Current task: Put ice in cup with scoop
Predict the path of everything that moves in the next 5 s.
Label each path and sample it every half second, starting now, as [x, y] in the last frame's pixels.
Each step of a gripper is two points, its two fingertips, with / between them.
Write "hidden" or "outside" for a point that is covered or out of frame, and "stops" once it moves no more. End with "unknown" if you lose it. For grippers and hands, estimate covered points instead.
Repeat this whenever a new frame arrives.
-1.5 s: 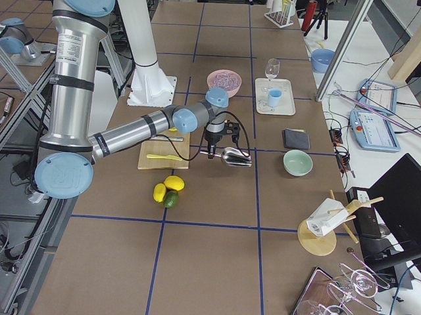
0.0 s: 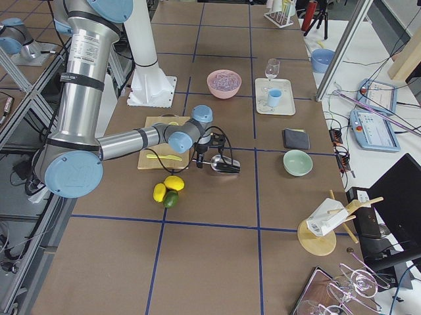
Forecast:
robot's left gripper: [258, 1]/[252, 6] [257, 1]/[252, 6] [250, 2]/[246, 8] outside/[242, 1] outside outside outside outside stops
robot's right gripper: [202, 158]/[200, 167] [207, 150]/[205, 165] [216, 161]/[219, 177] [219, 183]/[225, 203] [224, 192]/[230, 213] [229, 182]/[231, 204] [228, 174]/[227, 196] [227, 173]/[225, 196] [226, 175]/[225, 198] [225, 187]/[222, 210] [224, 194]/[222, 217]

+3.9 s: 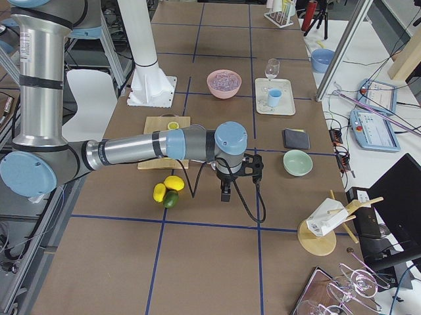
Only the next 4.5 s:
robot's right gripper: [226, 174]/[225, 197] [225, 183]/[223, 206] [224, 193]/[222, 217] [225, 194]/[223, 218] stops

